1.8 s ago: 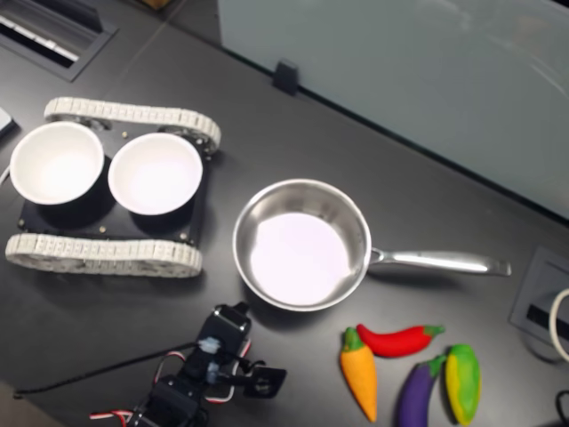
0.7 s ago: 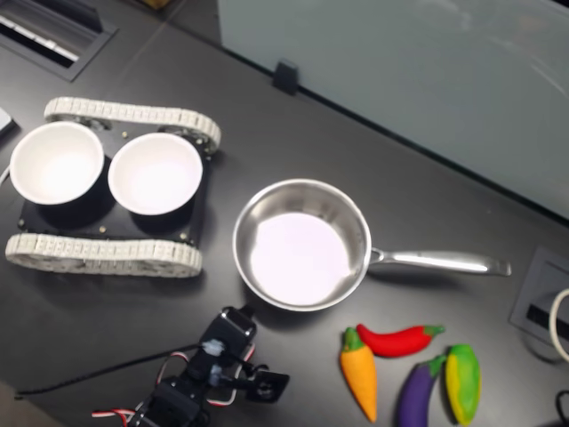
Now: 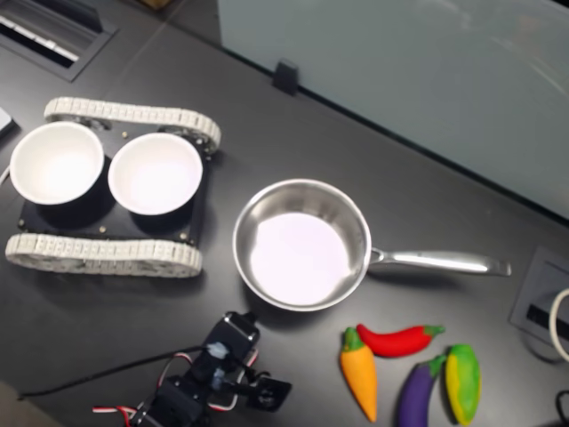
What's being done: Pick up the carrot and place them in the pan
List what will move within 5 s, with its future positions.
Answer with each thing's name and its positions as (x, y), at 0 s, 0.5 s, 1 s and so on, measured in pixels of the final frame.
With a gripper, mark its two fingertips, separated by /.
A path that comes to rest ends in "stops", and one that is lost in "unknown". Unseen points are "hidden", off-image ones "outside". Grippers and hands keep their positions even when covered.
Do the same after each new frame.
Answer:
robot's right gripper: (258, 312)/(256, 313) (270, 321)/(268, 321) (292, 330)/(290, 331) (317, 335)/(315, 335) (343, 346)/(338, 346) (392, 358)/(348, 356) (411, 367)/(354, 364) (415, 371)/(344, 366) (414, 376)/(343, 370) (410, 391)/(342, 380) (417, 390)/(351, 380)

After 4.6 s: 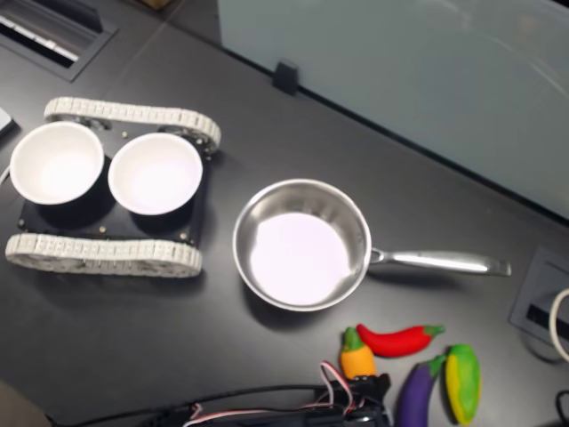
orange toy carrot: (359, 372) (359, 372) (359, 372) (359, 372) (354, 374) (349, 376) (358, 375) (369, 369) (370, 344) (344, 291) (318, 242)
robot's right gripper: (408, 390)/(341, 380) (417, 390)/(351, 379) (410, 383)/(347, 375) (393, 374)/(335, 369) (362, 368)/(347, 366) (349, 367)/(345, 366) (379, 364)/(374, 363) (392, 352)/(387, 352) (395, 321)/(391, 321) (365, 264)/(361, 265) (332, 218)/(329, 221)

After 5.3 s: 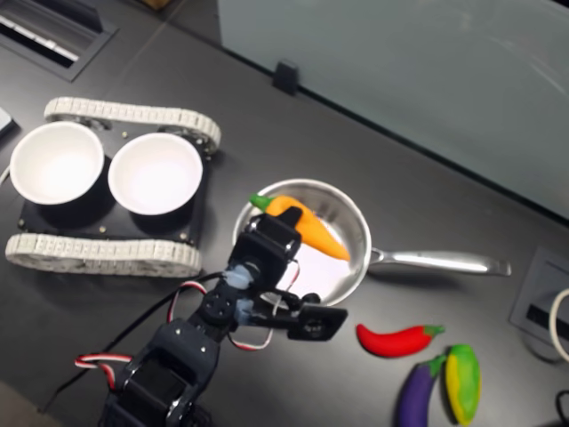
orange toy carrot: (300, 224) (278, 212) (277, 218) (285, 231) (293, 245) (307, 237) (319, 227) (324, 237) (327, 270) (328, 263) (328, 246)
robot's right gripper: (308, 198)/(306, 201) (284, 190)/(281, 193) (282, 198)/(279, 201) (295, 220)/(292, 222) (298, 235)/(295, 237) (325, 215)/(299, 237) (336, 204)/(293, 240) (330, 209)/(288, 244) (284, 245)/(279, 250) (252, 264)/(251, 264) (227, 282)/(226, 283)

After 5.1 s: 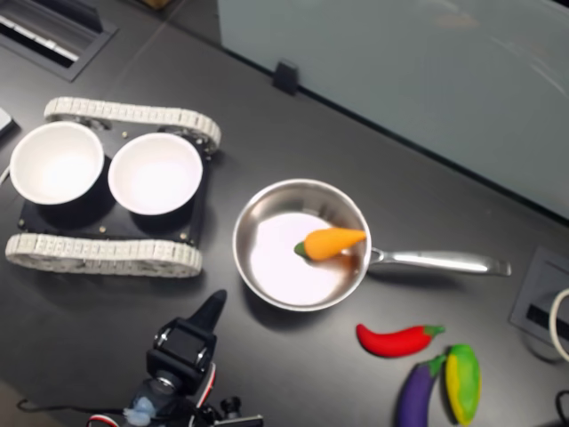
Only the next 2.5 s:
robot's right gripper: (228, 284)/(228, 284) (235, 288)/(234, 289) (242, 296)/(240, 297) (247, 303)/(246, 304) stops

